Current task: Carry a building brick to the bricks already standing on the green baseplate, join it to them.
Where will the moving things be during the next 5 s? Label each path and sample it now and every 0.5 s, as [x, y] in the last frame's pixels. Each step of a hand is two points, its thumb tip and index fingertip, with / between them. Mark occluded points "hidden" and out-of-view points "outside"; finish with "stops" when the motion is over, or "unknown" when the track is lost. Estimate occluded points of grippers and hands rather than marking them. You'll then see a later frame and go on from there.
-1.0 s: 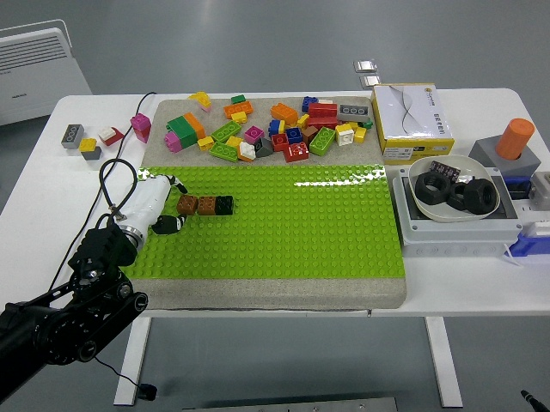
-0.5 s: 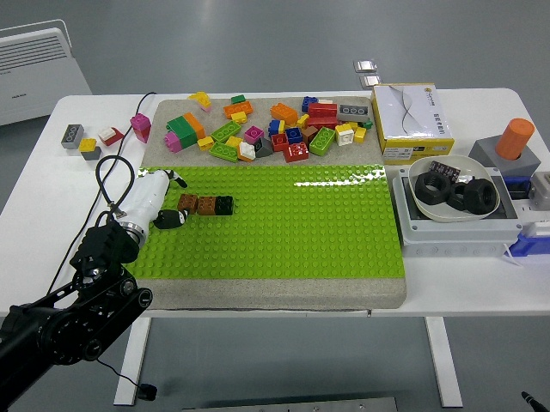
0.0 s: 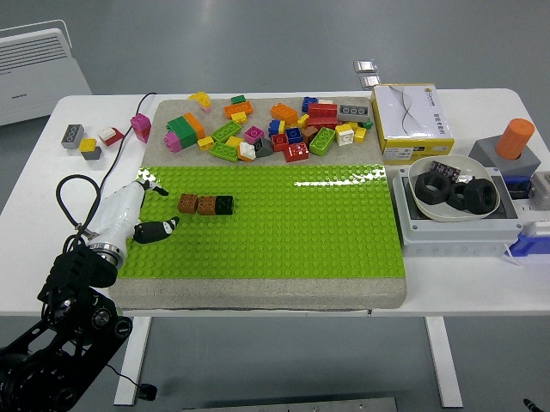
left robot hand: [178, 219]/[168, 194] [204, 207]/[185, 184] [207, 198]/[184, 193] [210, 204]/[187, 199] [213, 210]/[190, 202] [218, 211]/[192, 204] [217, 202]/[190, 196] [191, 184]/[167, 176] [156, 204]/[132, 187] [142, 229]/[118, 208] [143, 234]/[119, 213]

